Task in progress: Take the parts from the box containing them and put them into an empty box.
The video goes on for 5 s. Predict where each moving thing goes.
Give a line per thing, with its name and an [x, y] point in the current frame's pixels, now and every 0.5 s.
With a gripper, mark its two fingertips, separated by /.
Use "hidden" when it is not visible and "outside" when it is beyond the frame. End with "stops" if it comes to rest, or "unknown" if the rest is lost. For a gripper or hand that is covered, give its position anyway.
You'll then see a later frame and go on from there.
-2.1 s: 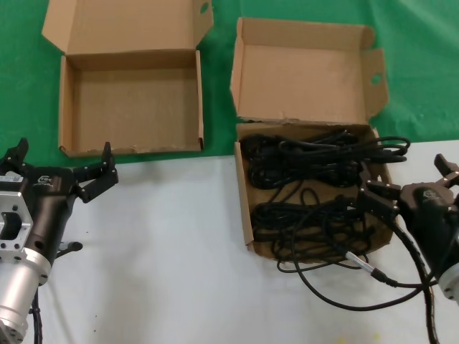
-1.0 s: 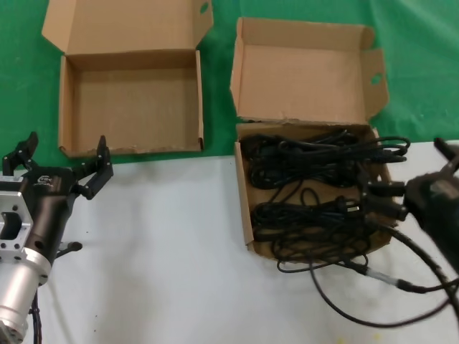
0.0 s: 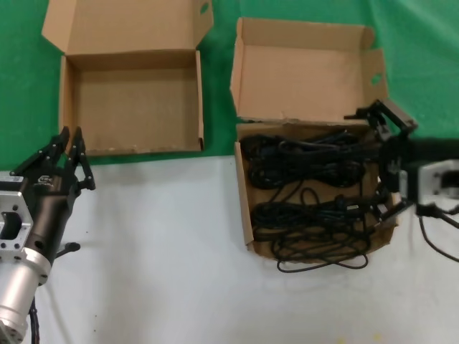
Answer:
bundled black power cord: [343, 151] [343, 151] [341, 150] [340, 146] [330, 137] [267, 98] [171, 60] [132, 60] [136, 88] stops
robot's right gripper: [351, 200]/[347, 122] [341, 177]/[330, 110] [333, 164]/[325, 118] [327, 156]/[324, 136] [329, 150]/[327, 138] [263, 109]/[262, 96] [149, 65]/[146, 52] [121, 49]/[118, 36] [142, 48]/[138, 9] [222, 25]/outside [268, 71]/outside

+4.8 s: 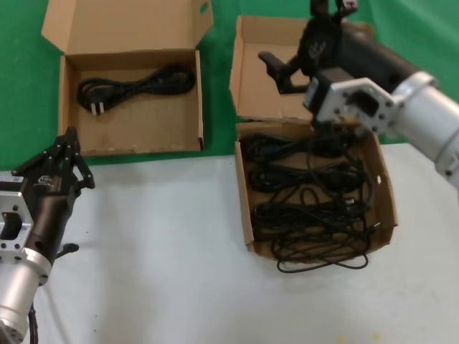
robot's left gripper: [69, 129]/[74, 129] [69, 129]/[74, 129] [60, 130]/[79, 131] [48, 133]/[87, 135] [30, 139]/[98, 141] [22, 143]/[101, 145] stops
robot's right gripper: [261, 57]/outside [271, 84]/[304, 2] [279, 96]/[328, 20] [293, 110]/[355, 47] [312, 126]/[383, 80] [334, 145]/[409, 117] [355, 163]/[430, 151] stops

